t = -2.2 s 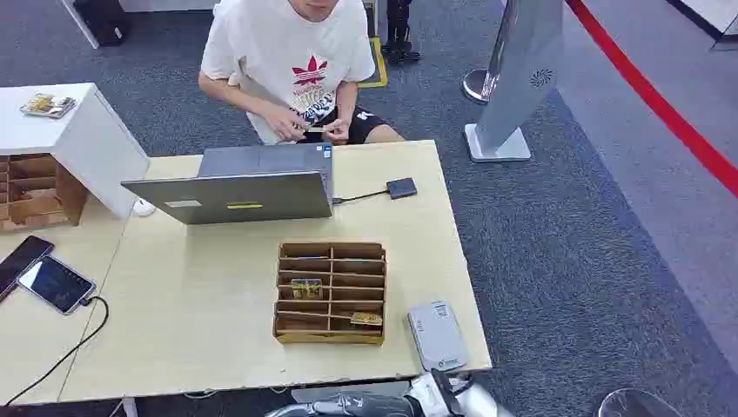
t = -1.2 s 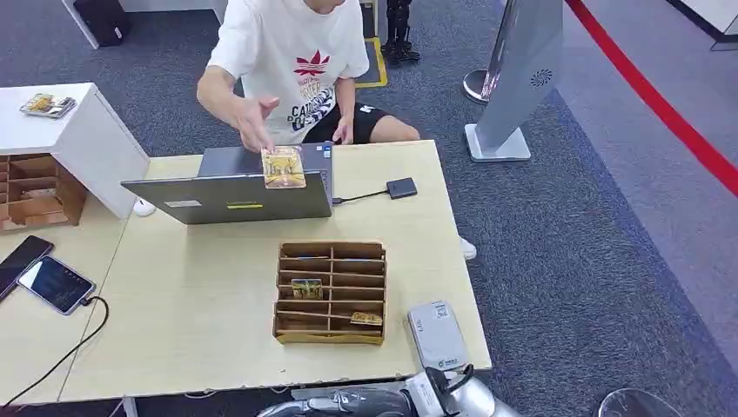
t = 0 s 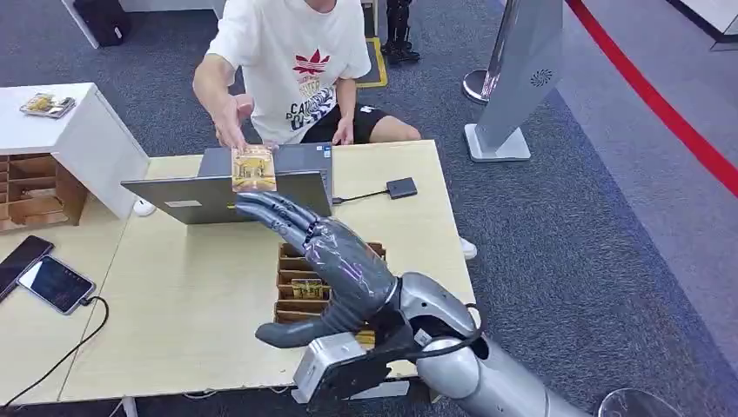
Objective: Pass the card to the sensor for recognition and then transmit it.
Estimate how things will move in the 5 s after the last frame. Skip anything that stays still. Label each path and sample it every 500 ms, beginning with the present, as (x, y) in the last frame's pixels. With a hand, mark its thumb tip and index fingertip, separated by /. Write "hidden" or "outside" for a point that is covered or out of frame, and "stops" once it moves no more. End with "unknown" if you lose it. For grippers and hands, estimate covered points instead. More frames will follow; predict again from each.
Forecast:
yellow picture card: (254, 169) (254, 173) (261, 193) (256, 191) (262, 196) (273, 202) (276, 210) (355, 243) (397, 280) (436, 289) (432, 291)
robot hand: (257, 333)/(235, 205) (257, 253)/(227, 153) (258, 225)/(224, 143) (260, 208)/(239, 166) (267, 204)/(256, 176) (275, 203)/(272, 181) (298, 206)/(305, 182) (373, 239)/(381, 217) (410, 277)/(415, 256) (447, 289)/(448, 267) (442, 290)/(438, 268)
human hand on the left: (251, 106)/(243, 150) (256, 114)/(246, 154) (260, 128)/(249, 166) (248, 133)/(239, 172) (267, 116)/(262, 145) (295, 95)/(293, 109) (253, 126)/(244, 137) (241, 135)/(232, 146) (244, 138)/(234, 150) (246, 139)/(236, 150) (250, 141)/(241, 150)

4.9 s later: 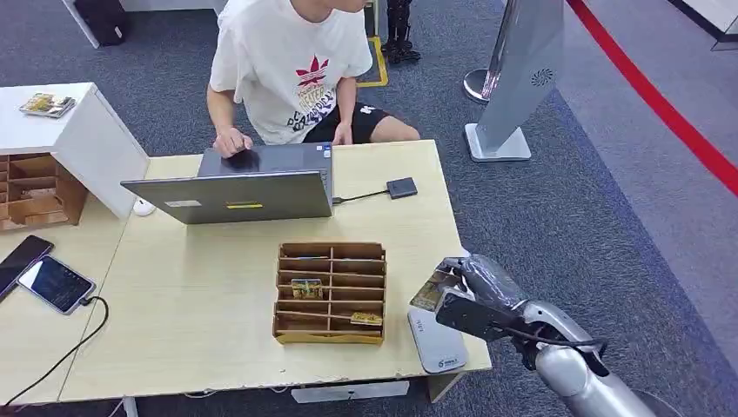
yellow picture card: (436, 289) (416, 297) (422, 299) (433, 300) (436, 299) (438, 297) (441, 296) (445, 296) (452, 301) (461, 313) (470, 325)
white card reader: (437, 336) (437, 336) (437, 336) (437, 336) (437, 336) (437, 336) (437, 336) (438, 337) (435, 342) (421, 352) (408, 363)
robot hand: (445, 289)/(443, 266) (428, 294)/(421, 274) (430, 298)/(416, 280) (435, 301)/(426, 281) (439, 300)/(430, 280) (442, 298)/(433, 278) (445, 297)/(436, 277) (450, 296)/(440, 277) (457, 301)/(449, 281) (467, 310)/(461, 289) (477, 320)/(474, 297)

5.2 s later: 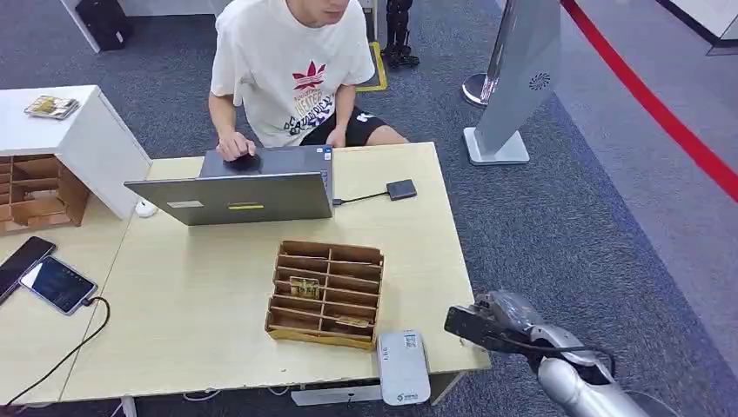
yellow picture card: (474, 329) (479, 291) (484, 252) (466, 214) (360, 178) (344, 151) (351, 126) (355, 112) hidden hidden hidden
white card reader: (402, 367) (402, 367) (402, 367) (402, 367) (402, 367) (402, 367) (402, 367) (402, 367) (402, 367) hidden (422, 319)
robot hand: (481, 324)/(479, 301) (490, 290)/(489, 269) (499, 256)/(499, 237) (485, 220)/(486, 202) (379, 174)/(378, 154) (308, 196)/(299, 136) (245, 235)/(228, 127) (216, 264)/(198, 140) (238, 278)/(227, 189) (270, 288)/(264, 268) (278, 295)/(270, 272)
human hand on the left: (254, 146)/(244, 153) (271, 122)/(269, 125) (288, 98)/(293, 96) (305, 93)/(317, 92) (319, 166)/(341, 183) (331, 158)/(349, 171) (342, 130)/(353, 133) (363, 157)/(372, 159) (401, 268)/(415, 281) (390, 299)/(404, 325) (401, 283)/(411, 295)
human hand on the right: (327, 144)/(336, 150) (327, 144)/(335, 149) (327, 143)/(335, 149) (328, 142)/(336, 148) (337, 136)/(343, 144) (344, 129)/(341, 137) (351, 122)/(337, 131) (354, 121)/(341, 131) (349, 130)/(356, 142) outside (348, 132)/(354, 142)

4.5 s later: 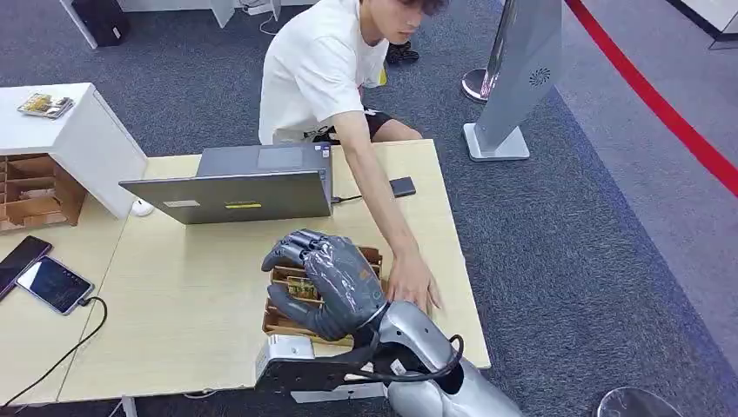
yellow picture card: hidden hidden hidden hidden hidden hidden (349, 257) (349, 257) (349, 257) (354, 256) (356, 243)
robot hand: (270, 288)/(264, 268) (278, 295)/(270, 272) (290, 286)/(286, 268) (306, 274)/(305, 258) (326, 268)/(322, 245) (329, 268)/(324, 240) (334, 266)/(328, 237) (341, 266)/(335, 238) (349, 264)/(345, 241) (354, 260)/(351, 245) (352, 249)/(349, 234)
human hand on the left: (390, 299)/(404, 325) (401, 283)/(411, 295) (386, 265)/(393, 278) (379, 238)/(389, 253) (325, 129)/(332, 129) (297, 122)/(302, 131) (283, 129)/(280, 145) (279, 128)/(273, 147) (322, 135)/(319, 143) (330, 137)/(333, 143) (343, 132)/(333, 143)
human hand on the right: outside (348, 132)/(354, 142) (343, 132)/(348, 142) (340, 131)/(344, 141) (336, 130)/(336, 139) (326, 137)/(331, 145) (320, 140)/(328, 147) (321, 141)/(329, 147) (327, 139)/(334, 146) (341, 135)/(345, 144) (349, 130)/(355, 142)

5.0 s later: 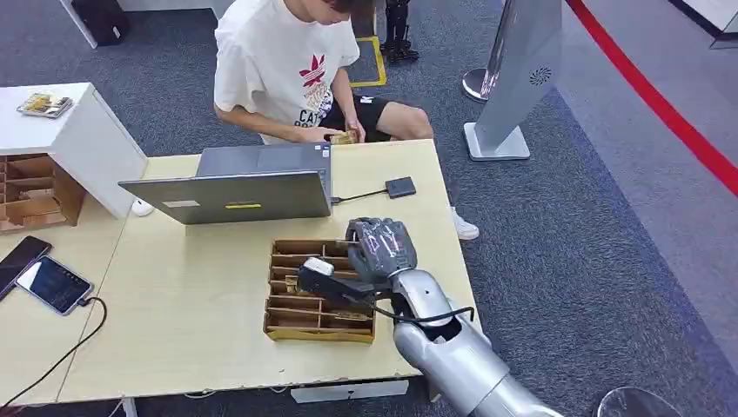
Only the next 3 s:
yellow picture card: (356, 243) (360, 197) (346, 153) (305, 118) (280, 124) (292, 141) hidden
robot hand: (352, 249)/(349, 234) (368, 201)/(369, 187) (358, 157)/(360, 139) (312, 123)/(310, 102) (286, 129)/(283, 106) (296, 144)/(289, 120) (288, 147)/(265, 94)
human hand on the left: (343, 132)/(333, 143) (333, 130)/(326, 142) (319, 132)/(316, 143) (291, 114)/(295, 127) (262, 96)/(272, 97) (280, 129)/(278, 142) (283, 111)/(287, 121)
human hand on the right: (349, 130)/(355, 142) (341, 129)/(349, 141) (334, 129)/(340, 141) outside outside outside outside

